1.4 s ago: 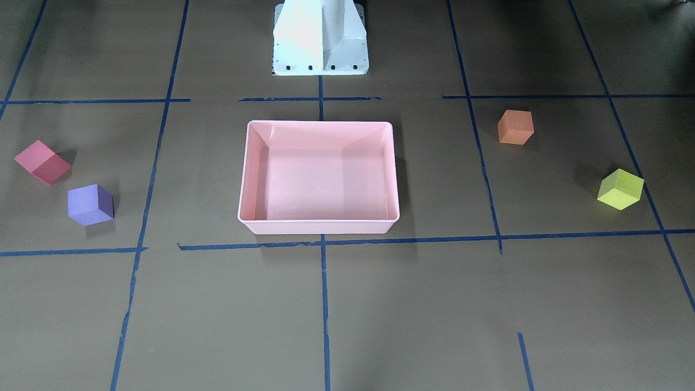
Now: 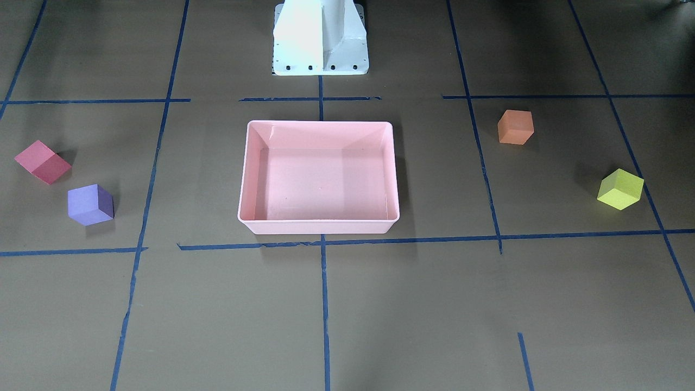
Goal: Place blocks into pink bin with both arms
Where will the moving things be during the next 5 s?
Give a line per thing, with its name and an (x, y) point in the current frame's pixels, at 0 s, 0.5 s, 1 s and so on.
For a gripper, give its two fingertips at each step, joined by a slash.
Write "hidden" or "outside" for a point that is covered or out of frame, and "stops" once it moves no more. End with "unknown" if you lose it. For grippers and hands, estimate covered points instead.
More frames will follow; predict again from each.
red block: (43, 162) (43, 162) (43, 162) (43, 162) (43, 162) (43, 162) (50, 153) (65, 133) (108, 122) (197, 126) (286, 130)
robot's left gripper: outside outside outside outside outside outside outside/(693, 135) (675, 154)/(637, 146) (614, 146)/(581, 142) (561, 123)/(529, 120) (538, 116)/(505, 115)
robot's right gripper: outside outside (27, 136)/outside (49, 141)/(11, 165) (46, 142)/(12, 168) (50, 142)/(19, 169) (53, 149)/(28, 170) (56, 129)/(32, 146) (122, 102)/(94, 116) (243, 99)/(216, 108) (301, 119)/(275, 125)

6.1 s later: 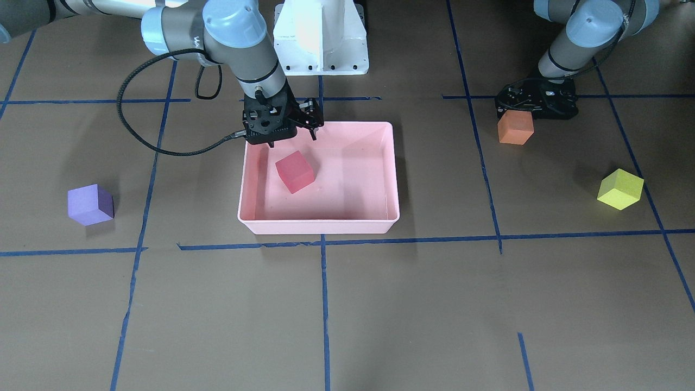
orange block: (516, 127) (509, 128) (502, 130) (495, 131) (443, 135) (385, 138) (352, 148) (344, 158) (330, 155) stops
purple block: (90, 204) (90, 204) (90, 204) (90, 204) (90, 204) (90, 204) (90, 204) (91, 204) (94, 203) (151, 177) (207, 150)
robot's left gripper: (532, 118)/(499, 116) (529, 119)/(498, 118) (527, 125)/(505, 125) (504, 125)/(485, 122) (417, 116)/(396, 114) (368, 127)/(346, 127) (360, 129)/(335, 129) (367, 123)/(328, 122) (397, 127)/(357, 125) (471, 143)/(429, 139) (549, 150)/(506, 144)
robot's right gripper: (312, 137)/(274, 144) (259, 130)/(218, 137) (192, 141)/(149, 146) (124, 152)/(77, 157) (86, 162)/(38, 167) (92, 183)/(47, 190) (103, 192)/(59, 200) (112, 194)/(69, 203) (113, 198)/(78, 206) (126, 191)/(97, 199) (214, 145)/(188, 152)

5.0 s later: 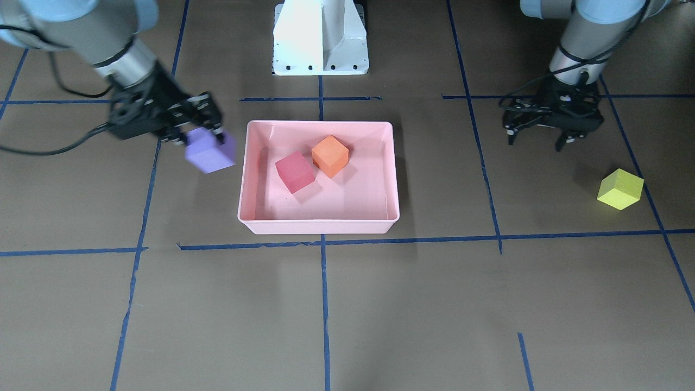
purple block: (210, 149) (275, 146) (304, 154) (310, 172) (317, 190) (320, 200) stops
yellow block: (620, 189) (620, 189) (620, 189) (620, 189) (620, 189) (620, 189) (620, 189) (579, 179) (524, 166) (470, 153) (398, 146)
robot's left gripper: (552, 151)/(509, 144) (606, 163)/(562, 153) (642, 178)/(598, 166) (658, 181)/(614, 170) (652, 184)/(612, 172) (645, 188)/(606, 175) (643, 198)/(604, 185) (630, 201)/(606, 193) (592, 188)/(570, 182) (471, 160)/(452, 156) (382, 148)/(360, 145)
robot's right gripper: (220, 143)/(195, 150) (303, 128)/(278, 133) (318, 154)/(293, 156) (328, 164)/(300, 165) (338, 167)/(298, 168) (293, 151)/(252, 155) (260, 144)/(218, 149) (193, 131)/(151, 139) (132, 131)/(88, 138) (73, 135)/(26, 142) (65, 139)/(18, 145)

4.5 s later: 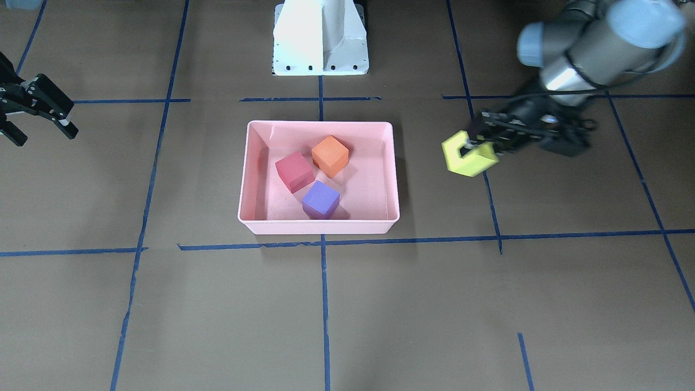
yellow block: (469, 153) (398, 146) (371, 157) (371, 180) (371, 203) stops
robot's left gripper: (470, 160)/(451, 156) (382, 148)/(360, 145) (383, 150)/(355, 147) (409, 150)/(372, 147) (491, 147)/(454, 141) (620, 147)/(576, 138) outside/(688, 113) outside outside outside outside
robot's right gripper: (73, 136)/(25, 142) (65, 139)/(18, 145) (65, 139)/(17, 145) (60, 139)/(12, 144) (22, 134)/outside outside outside outside stops

